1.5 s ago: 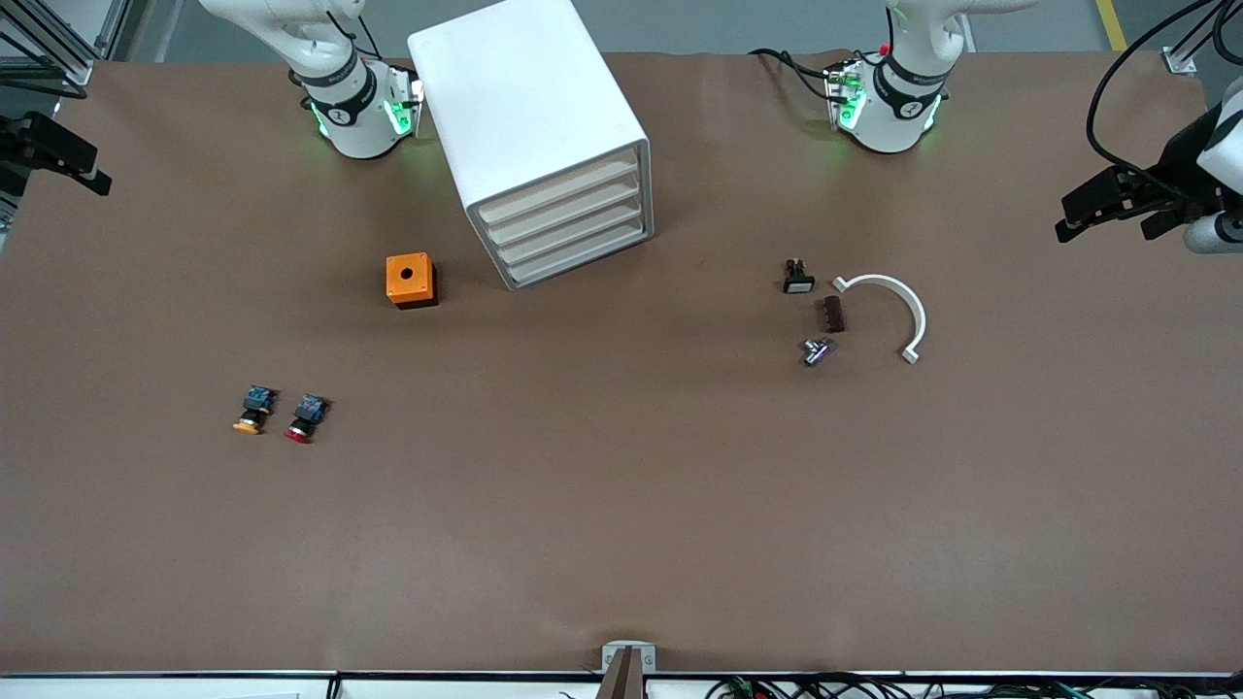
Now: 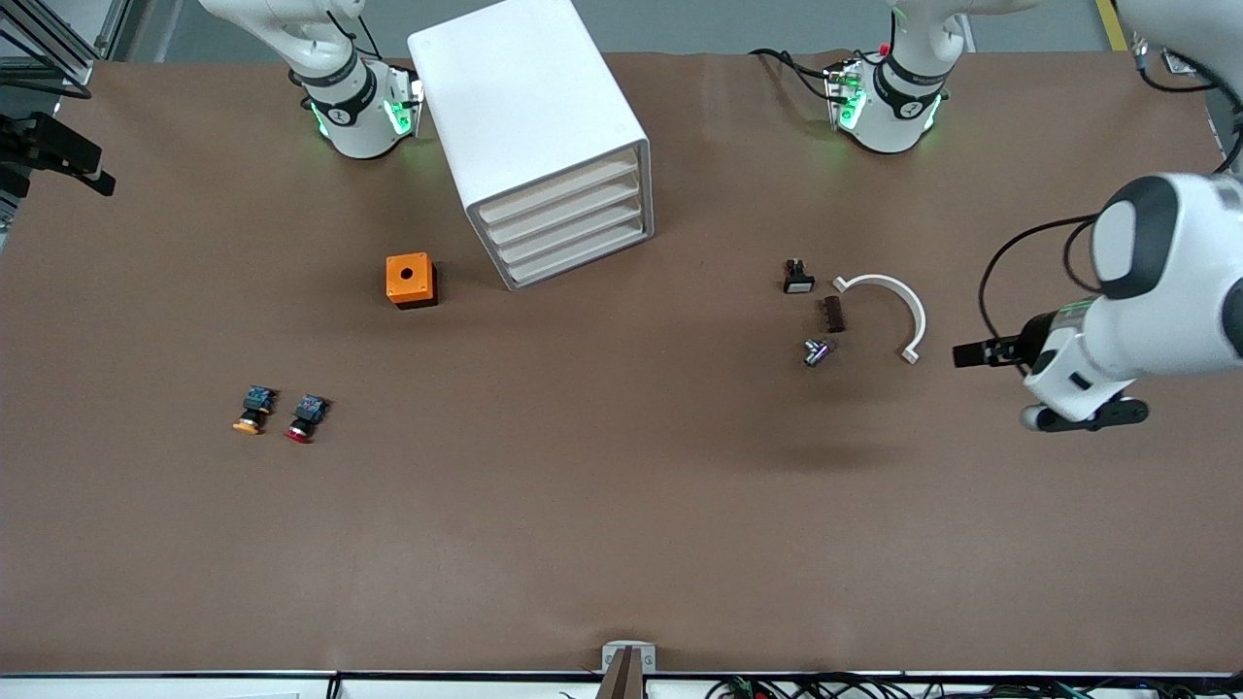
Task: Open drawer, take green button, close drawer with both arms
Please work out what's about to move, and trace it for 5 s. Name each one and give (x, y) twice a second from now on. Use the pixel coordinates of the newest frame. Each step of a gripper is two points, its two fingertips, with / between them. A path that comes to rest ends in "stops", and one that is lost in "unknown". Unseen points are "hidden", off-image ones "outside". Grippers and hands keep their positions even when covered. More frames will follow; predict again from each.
robot's left gripper: (956, 359)/(1018, 352) (870, 376)/(925, 356) (777, 369)/(816, 330) (720, 353)/(739, 303) (675, 332)/(679, 286) (647, 282)/(650, 245) (629, 248)/(630, 232) (618, 229)/(619, 214) (613, 202)/(613, 188) (616, 194)/(616, 188) (621, 205)/(621, 201)

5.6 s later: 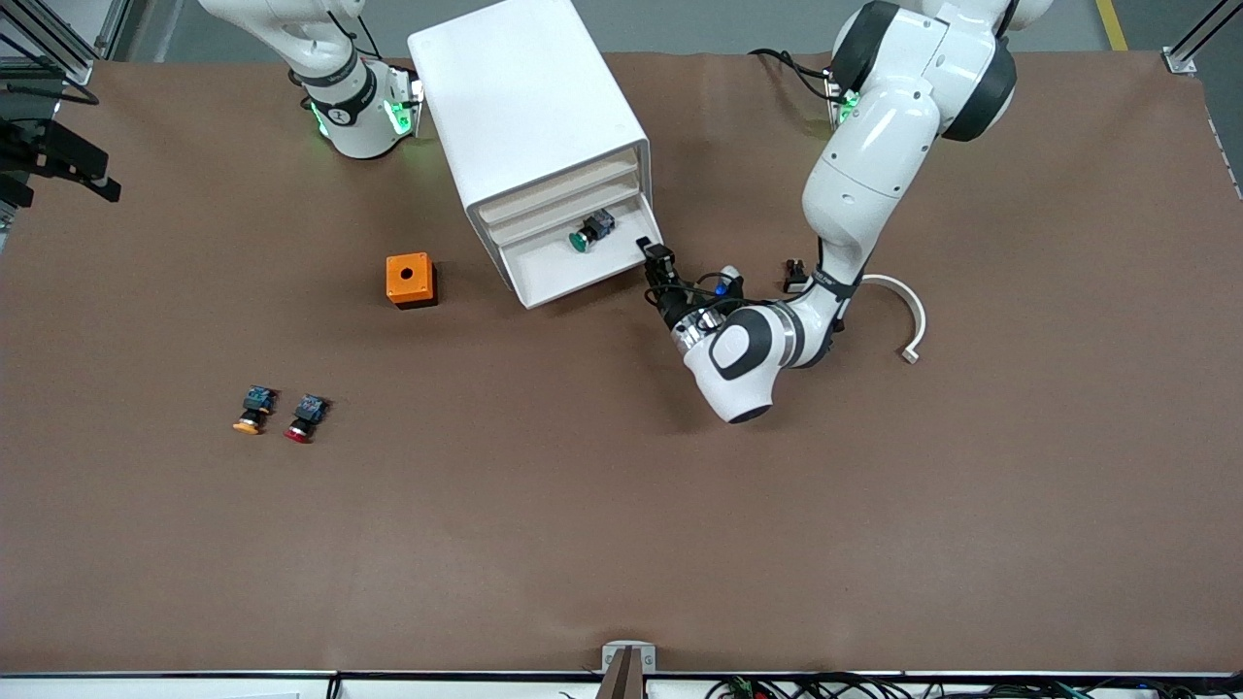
white drawer: (565, 227) (581, 258) (584, 265) (588, 272) stops
green push button: (592, 229) (608, 260) (611, 268) (614, 275) stops
robot's left gripper: (639, 241)/(639, 238) (653, 271)/(653, 267) (662, 291)/(662, 286) (666, 309)/(665, 282) (680, 348)/(690, 306) (711, 365)/(738, 319) (751, 416)/(786, 373) (754, 465)/(791, 425) (745, 479)/(784, 443) (732, 475)/(774, 440) (731, 469)/(776, 437)
robot's right gripper: (37, 202)/(118, 196) (80, 260)/(153, 254) (88, 283)/(157, 280) (154, 277)/(221, 291) (345, 252)/(402, 285) (468, 259)/(516, 298) (561, 257)/(603, 294) (590, 241)/(630, 274) (602, 241)/(642, 273) (607, 247)/(646, 279) (605, 252)/(643, 285)

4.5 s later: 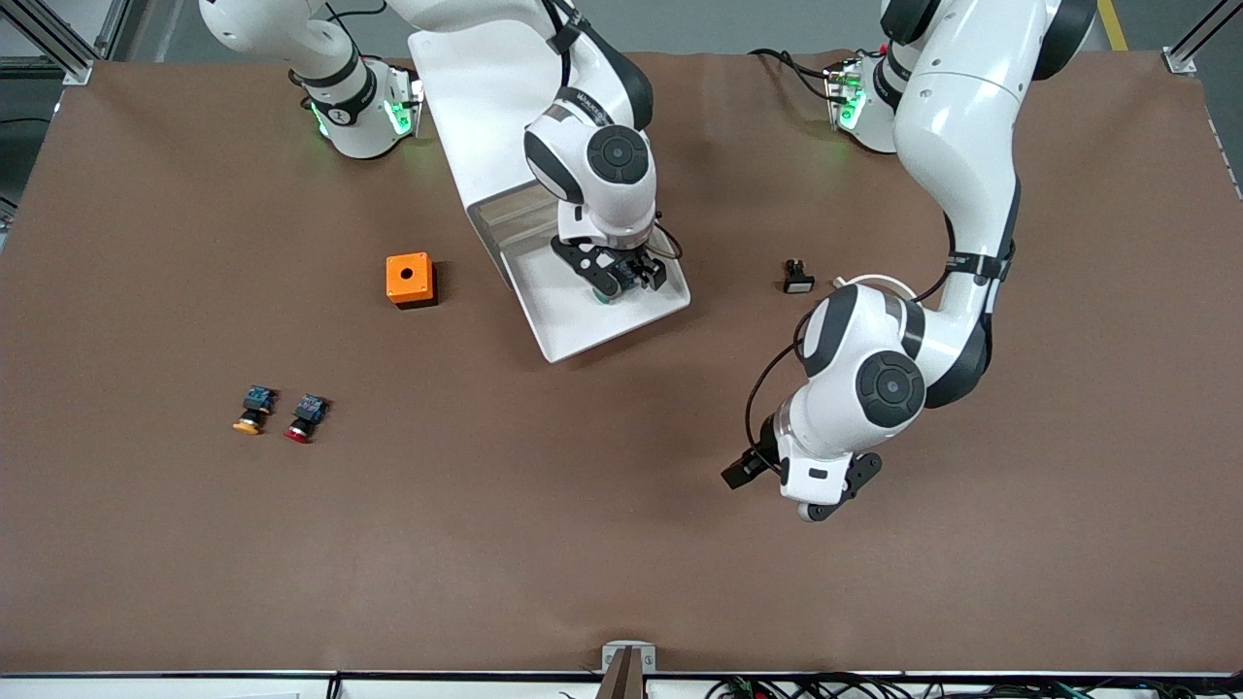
white drawer: (590, 276) (590, 276) (590, 276) (590, 276) (590, 276) (590, 276) (590, 276) (590, 276) (589, 273) (579, 255) (566, 230)
green push button: (616, 280) (617, 280) (619, 280) (597, 300) (557, 335) (517, 371) (442, 411) (392, 433) (364, 435) (354, 433) (352, 429)
robot's left gripper: (731, 474)/(774, 440) (731, 469)/(776, 437) (726, 467)/(772, 435) (721, 463)/(767, 432) (720, 463)/(766, 432) (697, 448)/(744, 419) (674, 428)/(722, 403) (636, 388)/(685, 368) (608, 348)/(658, 335) (594, 327)/(644, 317) (578, 301)/(626, 289)
robot's right gripper: (607, 247)/(646, 279) (605, 253)/(643, 285) (607, 258)/(637, 285) (618, 266)/(634, 280) (617, 283)/(634, 299) (555, 330)/(575, 343) (445, 385)/(468, 393) (394, 412)/(416, 418) (366, 413)/(386, 421) (358, 413)/(377, 421) (356, 409)/(376, 417)

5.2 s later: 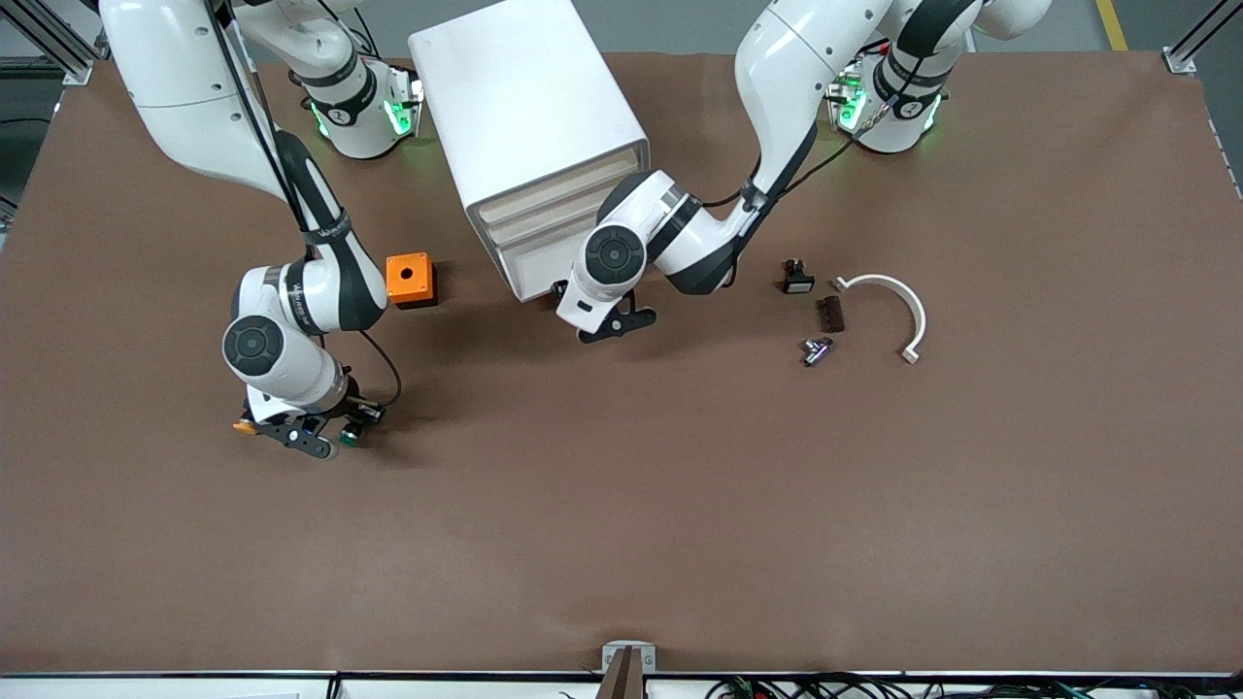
robot's left gripper: (570, 292)/(617, 278) (561, 283)/(604, 261) (546, 264)/(590, 242) (545, 265)/(588, 242) (575, 328)/(623, 307) (627, 332)/(686, 317) (779, 301)/(849, 295) (964, 236)/(1037, 249) (1083, 221)/(1155, 238) (1027, 288)/(1096, 290) (1043, 262)/(1119, 257)

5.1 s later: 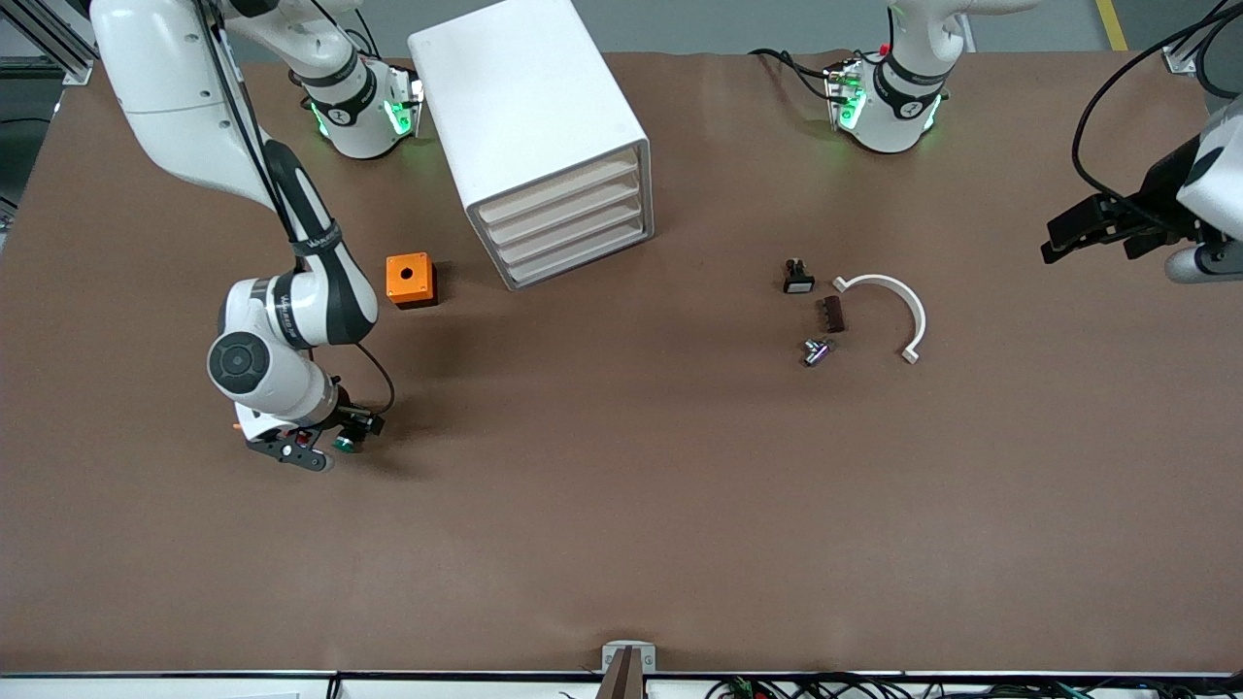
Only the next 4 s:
robot's left gripper: (1048, 256)/(1124, 252) (1070, 247)/(1149, 241) (1077, 239)/(1157, 234) (1081, 247)/(1161, 242) (1088, 266)/(1167, 258) (1083, 257)/(1161, 249) stops
robot's right gripper: (338, 415)/(373, 427) (260, 363)/(321, 379) (160, 317)/(231, 325) (57, 290)/(130, 289) (26, 289)/(104, 286) outside/(69, 242) outside/(65, 212) (5, 196)/(85, 193) (0, 191)/(82, 187)

